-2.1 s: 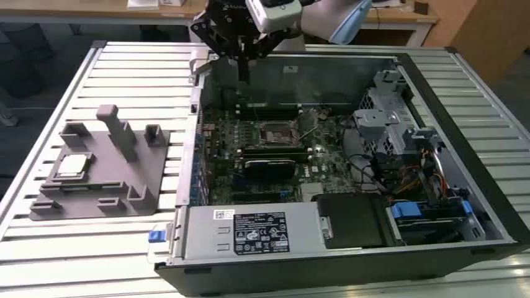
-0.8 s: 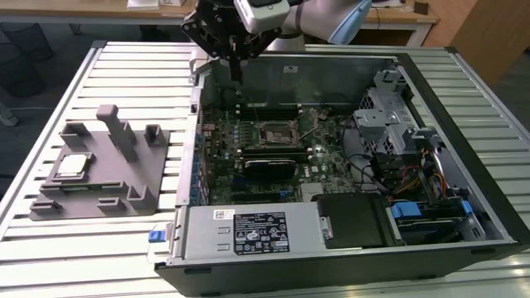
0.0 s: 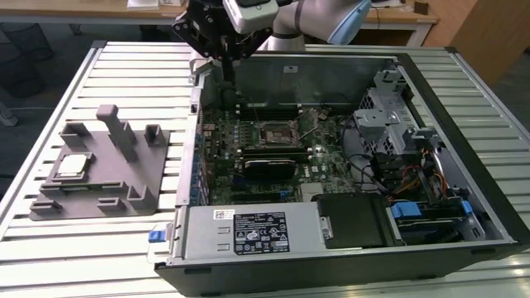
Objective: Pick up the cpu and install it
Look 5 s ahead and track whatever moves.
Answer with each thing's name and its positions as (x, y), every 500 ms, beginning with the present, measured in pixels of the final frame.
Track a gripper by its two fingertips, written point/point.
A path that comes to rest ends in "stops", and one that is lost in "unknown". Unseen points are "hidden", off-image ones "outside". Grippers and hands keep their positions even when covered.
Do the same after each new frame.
gripper: (230, 85)/(229, 85) (225, 85)/(224, 85) (220, 86)/(220, 86) (216, 86)/(215, 86) (211, 86)/(210, 86) (205, 86)/(205, 86) (200, 86)/(200, 86) (196, 87)/(195, 87) (191, 87)/(191, 87) (186, 87)/(186, 87) (182, 87)/(181, 87)

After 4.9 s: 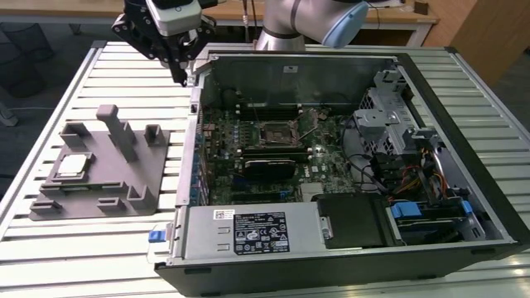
gripper: (183, 87)/(182, 87) (178, 87)/(177, 87) (173, 88)/(173, 88) (169, 88)/(168, 88) (164, 88)/(164, 88) (160, 88)/(159, 88) (155, 88)/(155, 88) (149, 89)/(149, 89) (142, 89)/(142, 89) (132, 89)/(132, 89) (117, 90)/(117, 90)

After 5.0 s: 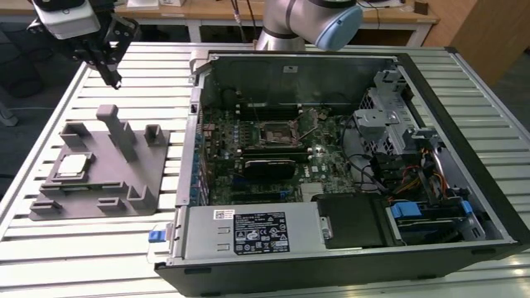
gripper: (117, 90)/(117, 90) (103, 90)/(103, 90) (88, 91)/(88, 91) (73, 91)/(73, 91) (58, 92)/(58, 92) (44, 92)/(44, 92) (32, 92)/(32, 92) (24, 93)/(24, 93) stops

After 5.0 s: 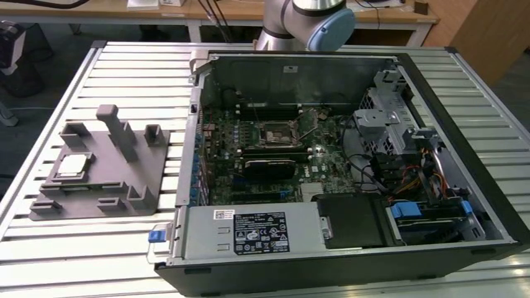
gripper: (24, 94)/(24, 94) (25, 95)/(25, 95) (31, 99)/(26, 99) (39, 103)/(23, 103) (48, 106)/(17, 106) (54, 109)/(15, 109) (55, 111)/(17, 111) (57, 113)/(19, 114) (59, 116)/(22, 117) (61, 120)/(24, 121) (64, 123)/(27, 124)

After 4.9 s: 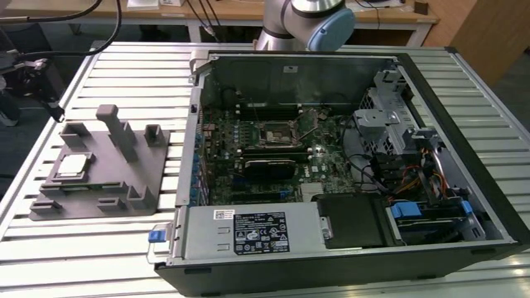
gripper: (63, 122)/(26, 123) (65, 124)/(28, 125) (65, 124)/(28, 125) (65, 125)/(29, 126) (66, 126)/(29, 127) (66, 127)/(30, 128) (67, 128)/(31, 129) (69, 130)/(33, 131) (71, 132)/(36, 133) stops

